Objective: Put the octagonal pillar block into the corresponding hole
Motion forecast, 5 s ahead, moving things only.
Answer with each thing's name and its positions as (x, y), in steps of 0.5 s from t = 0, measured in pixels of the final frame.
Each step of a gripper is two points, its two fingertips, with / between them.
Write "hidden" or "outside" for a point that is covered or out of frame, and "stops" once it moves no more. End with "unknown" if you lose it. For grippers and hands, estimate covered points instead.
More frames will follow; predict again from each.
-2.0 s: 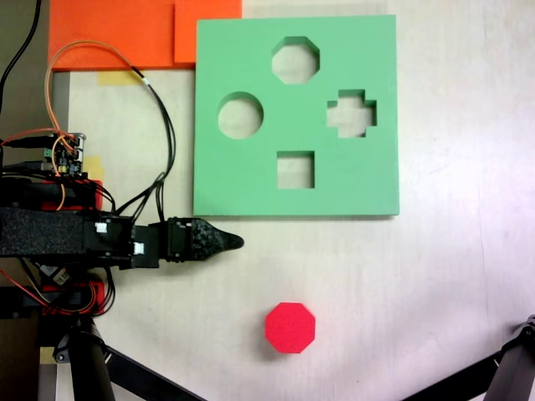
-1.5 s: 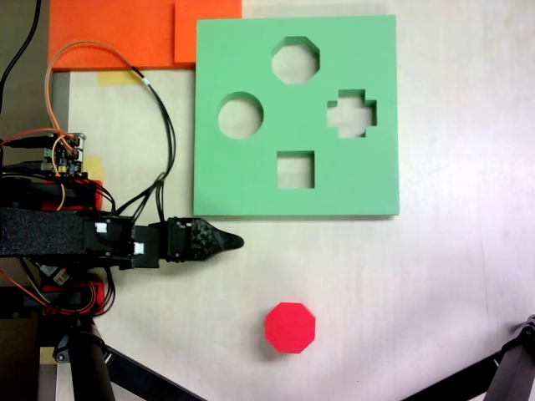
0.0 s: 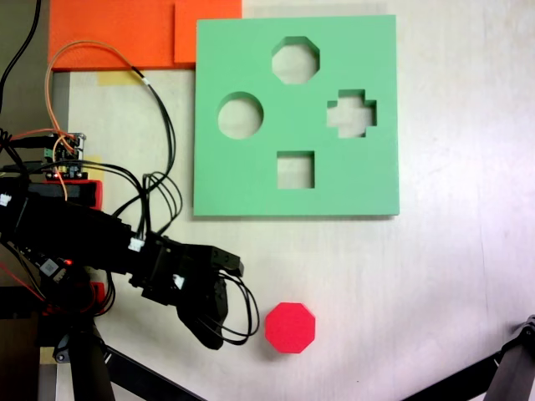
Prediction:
red octagonal pillar block: (290, 327) (290, 327) (290, 327) (290, 327) (290, 327) (290, 327) (290, 327) (290, 327) (306, 329) (303, 337) (288, 335)
gripper: (241, 347)/(236, 280) (276, 376)/(270, 299) (291, 380)/(286, 304) (298, 372)/(292, 297) (302, 371)/(294, 297) (304, 369)/(294, 297) (305, 368)/(293, 297) (306, 368)/(293, 298) (312, 358)/(304, 309) (306, 366)/(301, 316) (297, 360)/(293, 311)

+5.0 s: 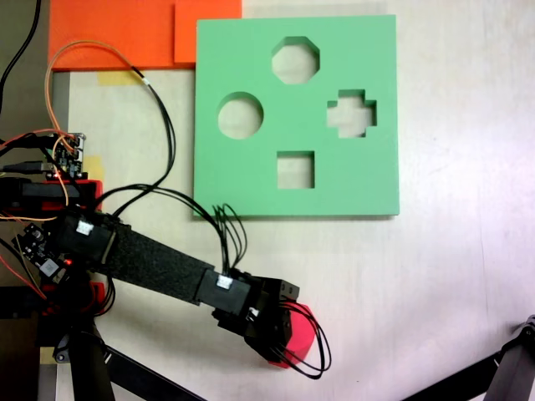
red octagonal pillar block: (288, 335) (285, 246) (322, 185) (303, 118) (293, 86) (296, 67) (302, 57) (294, 47) stops
gripper: (297, 360)/(293, 311) (298, 272)/(288, 223) (349, 206)/(329, 158) (333, 125)/(300, 88) (322, 86)/(285, 56) (328, 64)/(290, 39) (339, 54)/(300, 31) (323, 38)/(283, 18) (323, 36)/(282, 18) (323, 28)/(281, 18) (323, 26)/(281, 18)

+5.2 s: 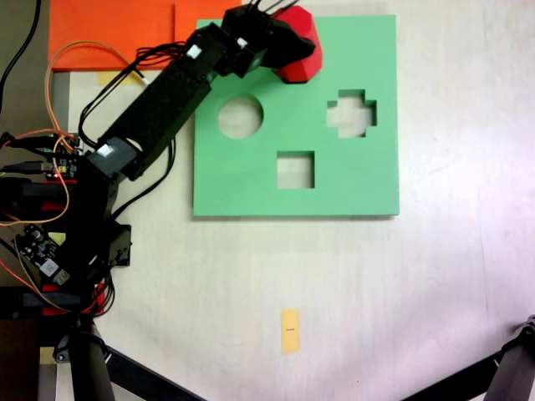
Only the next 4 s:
gripper: (323, 28)/(281, 19) (317, 47)/(276, 35) (318, 51)/(278, 38) (313, 77)/(267, 60) (317, 79)/(262, 54) (314, 111)/(282, 85) (265, 232)/(245, 233) (247, 231)/(224, 233) (247, 231)/(224, 233)

